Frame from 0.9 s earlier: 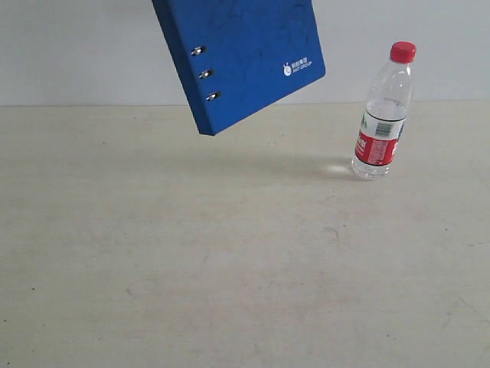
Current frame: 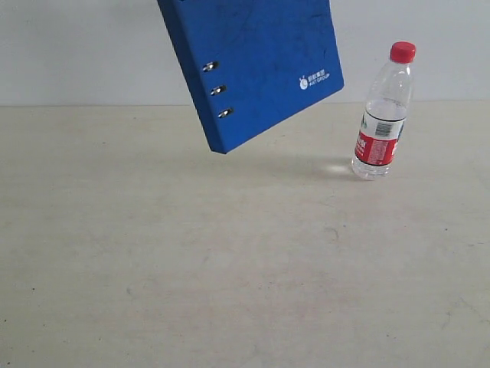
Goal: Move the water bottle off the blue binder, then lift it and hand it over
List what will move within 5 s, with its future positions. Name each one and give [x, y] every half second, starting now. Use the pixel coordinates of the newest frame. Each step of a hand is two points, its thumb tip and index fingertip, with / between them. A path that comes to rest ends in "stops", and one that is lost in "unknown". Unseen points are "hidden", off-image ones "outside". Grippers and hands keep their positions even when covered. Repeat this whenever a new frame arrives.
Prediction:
blue ring binder: [247, 51] [237, 66] [255, 61] [241, 70] [234, 66] [227, 61] [229, 59] [219, 61] [209, 60] [208, 64] [208, 67]

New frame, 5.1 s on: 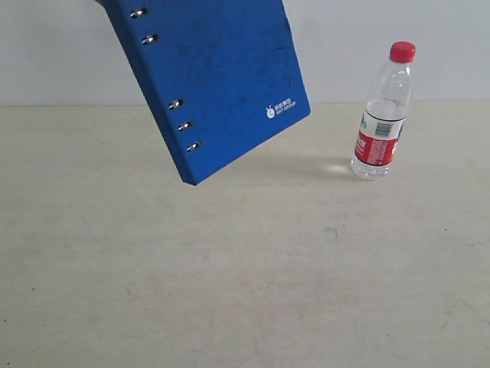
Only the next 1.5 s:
blue ring binder: [207, 68] [204, 77] [206, 80] [207, 87]
human hand: outside [182, 0]/[148, 14] [188, 2]/[151, 18] [194, 10]/[153, 31]

